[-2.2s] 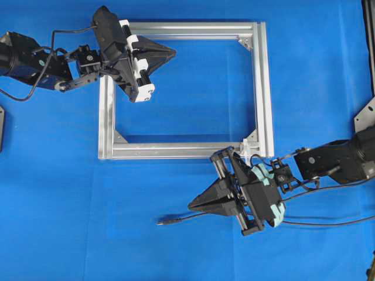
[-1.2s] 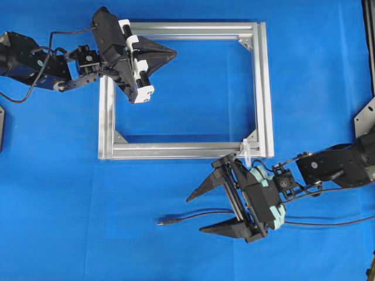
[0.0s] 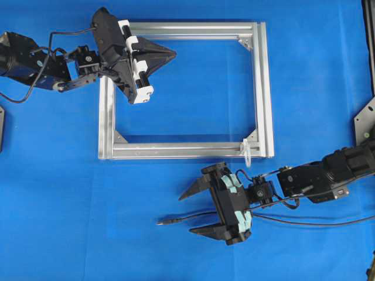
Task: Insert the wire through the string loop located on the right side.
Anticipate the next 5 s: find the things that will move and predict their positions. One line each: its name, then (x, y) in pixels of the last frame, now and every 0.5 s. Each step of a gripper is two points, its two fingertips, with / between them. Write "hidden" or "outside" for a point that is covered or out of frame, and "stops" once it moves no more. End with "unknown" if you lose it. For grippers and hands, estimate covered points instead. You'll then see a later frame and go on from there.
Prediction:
black wire with plug: (265, 218) (265, 214) (265, 213) (265, 213) (265, 213) (265, 213) (265, 213) (268, 210) (279, 202) (300, 182) (314, 175)
robot's right gripper: (189, 235)/(180, 201) (185, 218)/(185, 217) (185, 218)/(185, 217) (186, 219)/(186, 218) (186, 219)/(186, 218) (186, 219)/(186, 218) (186, 219)/(186, 218) (186, 219)/(186, 218) (212, 203)/(212, 201) (261, 183)/(261, 182) (288, 176)/(288, 175)

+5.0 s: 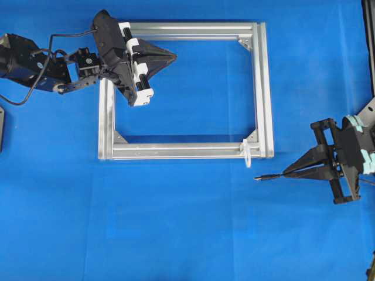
black wire with plug: (315, 174) (314, 165) (314, 156) (314, 156) (314, 156) (314, 156) (314, 156) (310, 156) (303, 158) (298, 159) (298, 159)
robot's left gripper: (174, 56)/(175, 59) (174, 56)/(175, 59) (174, 56)/(175, 58) (174, 56)/(175, 59) (174, 56)/(175, 58) (174, 56)/(175, 59) (174, 56)/(175, 59) (174, 56)/(175, 58) (174, 57)/(175, 59) (177, 66)/(177, 68) (181, 136)/(181, 139)
robot's right gripper: (288, 175)/(288, 174) (288, 165)/(288, 164) (285, 153)/(285, 152) (285, 153)/(285, 152) (285, 153)/(285, 152) (285, 153)/(285, 152) (285, 152)/(285, 151) (277, 154)/(277, 153) (253, 154)/(253, 153) stops

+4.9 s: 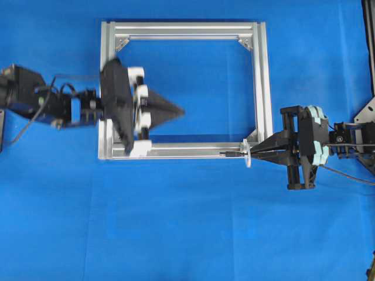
robot's left gripper: (182, 115)/(182, 118) (177, 173)/(177, 176) (214, 164)/(214, 167) (236, 159)/(236, 162) (235, 138)/(236, 177) (233, 140)/(234, 176) (232, 138)/(234, 172) (232, 138)/(234, 172) (232, 138)/(234, 172) (233, 152)/(233, 158) (233, 153)/(233, 159)

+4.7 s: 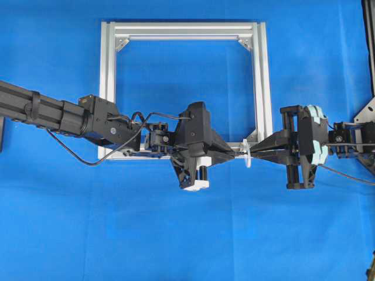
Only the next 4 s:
black wire with plug: (298, 159) (298, 158) (298, 157) (272, 158) (246, 159) (226, 157) (220, 156) (222, 154) (226, 151)
robot's left gripper: (233, 154)/(233, 159) (233, 153)/(233, 159) (233, 153)/(233, 158) (206, 149)/(206, 154) (135, 144)/(134, 149) (82, 138)/(81, 143) (75, 139)/(74, 145) (77, 125)/(72, 161) (79, 118)/(75, 154)
robot's right gripper: (250, 155)/(250, 154) (252, 161)/(251, 149) (253, 175)/(252, 137) (253, 175)/(252, 137) (254, 176)/(253, 138) (257, 177)/(255, 139) (256, 177)/(255, 139) (257, 177)/(255, 139) (258, 166)/(257, 126)

